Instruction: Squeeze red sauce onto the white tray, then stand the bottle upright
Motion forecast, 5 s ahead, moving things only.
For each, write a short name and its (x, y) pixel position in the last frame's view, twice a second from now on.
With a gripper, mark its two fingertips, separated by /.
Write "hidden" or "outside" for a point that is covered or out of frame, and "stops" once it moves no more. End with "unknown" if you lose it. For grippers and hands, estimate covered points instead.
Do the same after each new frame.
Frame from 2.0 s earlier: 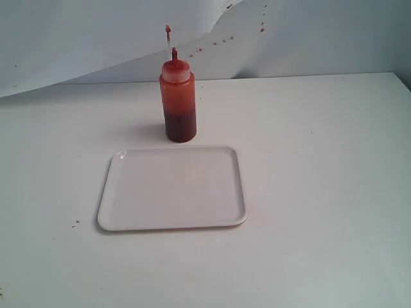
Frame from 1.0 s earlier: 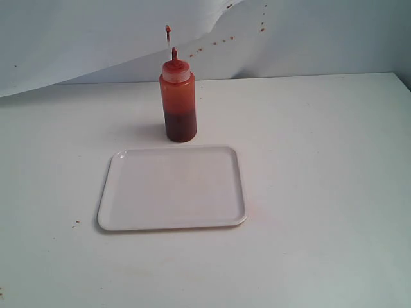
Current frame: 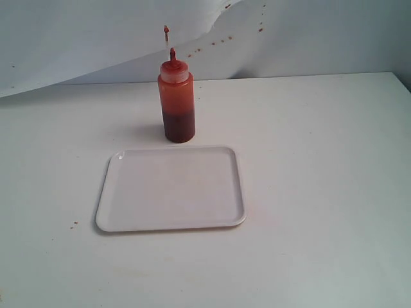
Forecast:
red sauce squeeze bottle: (178, 102) (178, 102) (178, 102) (178, 102) (178, 102) (178, 102) (178, 102) (178, 102) (180, 102) (144, 85) (98, 64)
robot's left gripper: outside (103, 124)/(103, 124) (134, 151)/(135, 152) (120, 138)/(145, 156) (149, 112)/(174, 136) (157, 112)/(180, 135) (170, 112)/(196, 134) (180, 116)/(199, 131) (182, 116)/(200, 133) (156, 87)/(176, 110) (68, 53)/(99, 89)

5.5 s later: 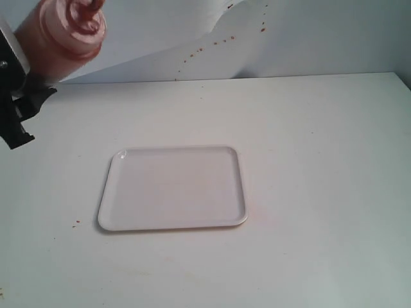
red sauce squeeze bottle: (53, 42) (78, 32) (96, 77) (112, 87) (127, 89) (131, 90) (131, 91) (138, 95) stops
robot's left gripper: (24, 37)/(52, 87) outside/(60, 57) (67, 31)/(59, 78) (106, 35)/(85, 74) (109, 37)/(81, 72) (121, 43)/(92, 76) (121, 43)/(92, 76) (122, 44)/(93, 76) (125, 46)/(97, 78) stops
robot's right gripper: outside outside (278, 37)/(279, 37) (174, 88)/(204, 59) (139, 121)/(168, 81) (123, 117)/(146, 89) (122, 117)/(145, 88) (112, 117)/(144, 81) (112, 116)/(148, 78) (122, 111)/(146, 85) (121, 112)/(147, 85)

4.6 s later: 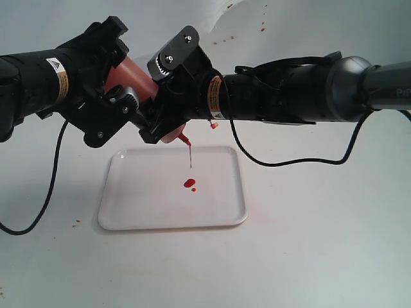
red sauce squeeze bottle: (139, 94) (139, 94) (132, 89) (128, 72) (124, 21) (157, 10) (196, 26) (206, 42) (216, 58) (226, 56) (236, 54)
robot's left gripper: (126, 46)/(97, 78) (126, 46)/(97, 78) (125, 45)/(97, 77) (105, 35)/(87, 76) outside/(92, 19) outside/(151, 40) (154, 46)/(185, 85) (173, 65)/(201, 103) (187, 79)/(211, 118) (189, 81)/(212, 120) (185, 68)/(221, 112)
robot's right gripper: (122, 111)/(146, 85) (117, 117)/(151, 81) (129, 97)/(168, 54) (271, 62)/(327, 29) (249, 84)/(265, 83) (240, 71)/(251, 75) (197, 61)/(222, 59) (190, 42)/(216, 44) (187, 48)/(212, 46) (183, 51)/(212, 40) (204, 42)/(236, 37)

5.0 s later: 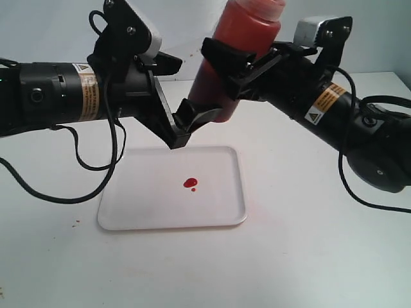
red sauce squeeze bottle: (236, 54) (244, 54) (198, 77) (191, 85) (179, 88) (174, 92) (175, 97) (175, 100) stops
robot's left gripper: (185, 68)/(221, 112) (146, 67)/(188, 109) (57, 64)/(107, 92) (89, 111)/(127, 131) (103, 116)/(138, 135) (103, 116)/(138, 135) (103, 115)/(138, 134) (103, 115)/(138, 134) (103, 118)/(137, 131) (110, 111)/(110, 111) (33, 10)/(33, 10)
robot's right gripper: (204, 42)/(236, 37) (211, 47)/(244, 40) (173, 75)/(200, 64) (168, 80)/(194, 69) (149, 89)/(174, 74) (167, 89)/(195, 82) (142, 90)/(179, 72) (116, 21)/(162, 2) outside outside (375, 29)/(375, 29)

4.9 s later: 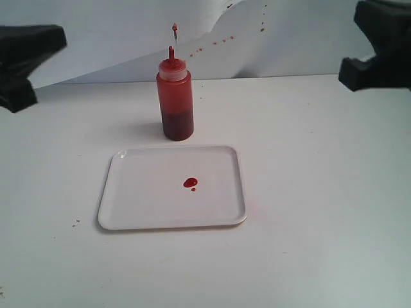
robot's left gripper: (62, 32)/(62, 32) outside outside outside outside outside outside outside stops
robot's right gripper: (363, 5)/(363, 5) (392, 61)/(392, 61) (393, 60)/(393, 60) (393, 60)/(393, 60) (393, 60)/(393, 60) (393, 60)/(393, 60) (393, 60)/(393, 60) (393, 60)/(393, 60) outside outside outside

